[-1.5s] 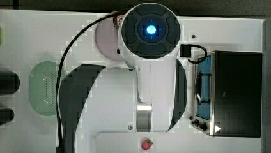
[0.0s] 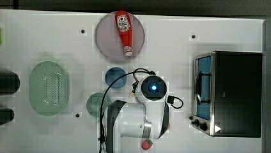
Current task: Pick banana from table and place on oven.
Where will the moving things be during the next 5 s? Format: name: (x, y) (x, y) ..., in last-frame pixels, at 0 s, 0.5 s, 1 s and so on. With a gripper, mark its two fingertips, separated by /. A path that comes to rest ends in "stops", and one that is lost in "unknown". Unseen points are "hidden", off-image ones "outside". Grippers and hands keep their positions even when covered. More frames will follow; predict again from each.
peeled toy banana: (141, 93) hidden hidden hidden hidden hidden (210, 75) (246, 85) hidden hidden hidden
gripper: (149, 107)/(138, 91) (147, 100)/(137, 86) (143, 103)/(137, 94) (141, 96)/(138, 91) (142, 88)/(137, 82) (154, 78)/(149, 69) (207, 87)/(202, 77) (245, 99)/(240, 91) (253, 107)/(243, 98) (257, 104)/(238, 88) (231, 89)/(212, 76)

